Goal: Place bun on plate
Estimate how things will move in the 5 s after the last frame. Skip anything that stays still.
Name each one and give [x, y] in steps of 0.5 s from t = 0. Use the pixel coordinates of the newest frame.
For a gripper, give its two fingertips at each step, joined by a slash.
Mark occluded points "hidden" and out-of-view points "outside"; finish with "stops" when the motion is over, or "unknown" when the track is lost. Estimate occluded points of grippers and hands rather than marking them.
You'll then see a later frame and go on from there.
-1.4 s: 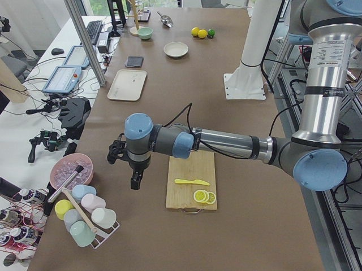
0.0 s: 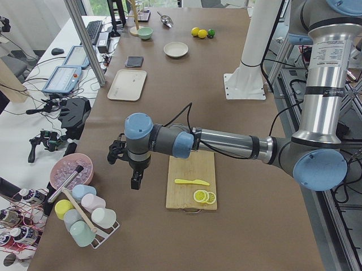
robot's left gripper: [137, 187]/[143, 168] [137, 187]/[143, 168] [137, 188]/[143, 169] [137, 188]/[143, 169] [138, 188]/[143, 169] [137, 188]/[143, 169] [135, 184]/[142, 165] [129, 184]/[137, 166] stops
robot's right gripper: [181, 7]/[182, 2] [181, 7]/[182, 3] [181, 7]/[182, 3] [181, 7]/[182, 3] [181, 7]/[182, 3] [181, 7]/[182, 2] [179, 6]/[180, 2] [174, 9]/[174, 6] [170, 21]/[170, 17] [170, 38]/[170, 34] [174, 43]/[174, 39]

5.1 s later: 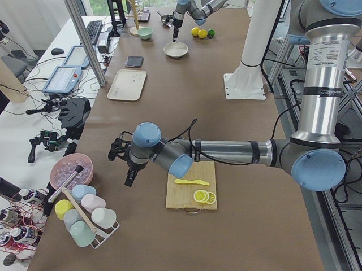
round cream plate: [176, 50] [176, 50] [176, 50] [175, 52] [172, 55] [174, 70] [175, 77] [175, 80] [176, 84] stops
robot's left gripper: [129, 182]/[136, 164] [128, 183]/[135, 164] [128, 182]/[135, 164] [127, 182]/[135, 164] [127, 181]/[135, 163] [127, 182]/[135, 164] [128, 185]/[135, 167] [128, 185]/[135, 167] [133, 171]/[137, 153] [151, 154]/[153, 138] [165, 151]/[167, 137]
robot's right gripper: [175, 44]/[175, 40] [177, 46]/[177, 43] [177, 46]/[177, 45] [176, 46]/[176, 45] [173, 49]/[173, 49] [175, 65]/[175, 65] [175, 73]/[175, 73] [177, 75]/[177, 75] [175, 66]/[176, 63] [168, 53]/[170, 49] [168, 45]/[169, 42]

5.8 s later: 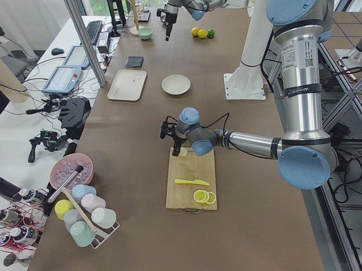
small pale bun: [181, 152] [181, 152] [181, 152] [181, 150] [180, 147] [173, 133] [163, 112] [165, 101] [171, 94] [177, 87] [179, 85]
robot's left gripper: [174, 155]/[176, 142] [178, 157]/[180, 146] [179, 156]/[181, 145] [179, 154]/[180, 148] [178, 150]/[180, 145] [173, 140]/[174, 135] [162, 117]/[163, 113] [166, 92]/[167, 88] [179, 83]/[179, 80] [178, 86]/[178, 82] [180, 87]/[179, 81]

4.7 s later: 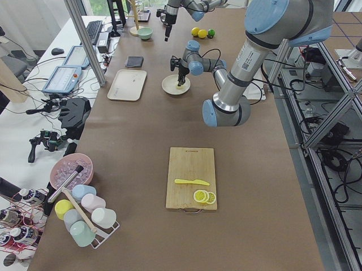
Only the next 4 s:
robot's left gripper: [179, 87]/[179, 83] [180, 87]/[179, 78] [170, 82]/[170, 72] [149, 90]/[151, 81] [138, 115]/[141, 106] [129, 146]/[136, 132] [135, 180]/[141, 162] [140, 188]/[146, 169] [140, 190]/[146, 171]
robot's right gripper: [167, 43]/[169, 39] [167, 43]/[169, 39] [168, 42]/[170, 38] [172, 33]/[174, 29] [175, 18]/[175, 13] [179, 9]/[179, 5] stops

